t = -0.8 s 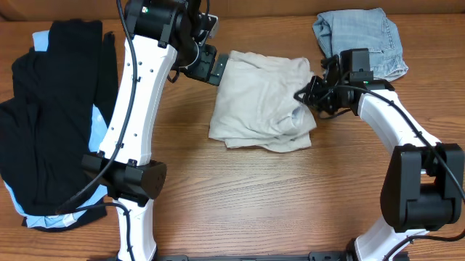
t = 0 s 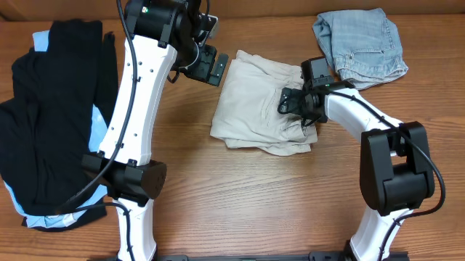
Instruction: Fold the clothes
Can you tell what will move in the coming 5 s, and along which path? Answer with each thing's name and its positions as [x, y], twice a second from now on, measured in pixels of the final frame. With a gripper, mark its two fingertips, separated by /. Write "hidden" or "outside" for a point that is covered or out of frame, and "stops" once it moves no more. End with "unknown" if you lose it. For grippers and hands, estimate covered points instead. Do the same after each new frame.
folded beige shorts: [264, 104] [248, 108] [277, 79] [311, 50] [357, 27] [370, 27] [369, 45] [369, 52] stops
robot's left gripper: [184, 68]/[221, 78] [184, 67]/[221, 77] [184, 68]/[221, 77] [184, 68]/[221, 77] [184, 67]/[222, 76] [185, 63]/[223, 72] [187, 56]/[225, 65] stops
robot's right gripper: [282, 105]/[309, 112] [273, 110]/[274, 111] [284, 88]/[285, 89] [327, 24]/[328, 24] outside [387, 19]/[387, 21] [373, 63]/[384, 91] [399, 52]/[426, 77] [366, 57]/[409, 69] [374, 73]/[420, 85] [340, 91]/[381, 94]

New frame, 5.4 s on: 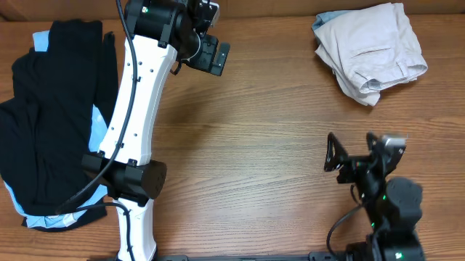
robot's left gripper: [185, 54]/[223, 64] [185, 54]/[223, 64] [185, 54]/[223, 64] [185, 54]/[223, 64] [189, 55]/[227, 66] [178, 53]/[220, 69] [150, 116]/[189, 127] [120, 146]/[159, 146] [117, 156]/[155, 152] stops
robot's right gripper: [330, 135]/[367, 134] [322, 148]/[356, 147] stops

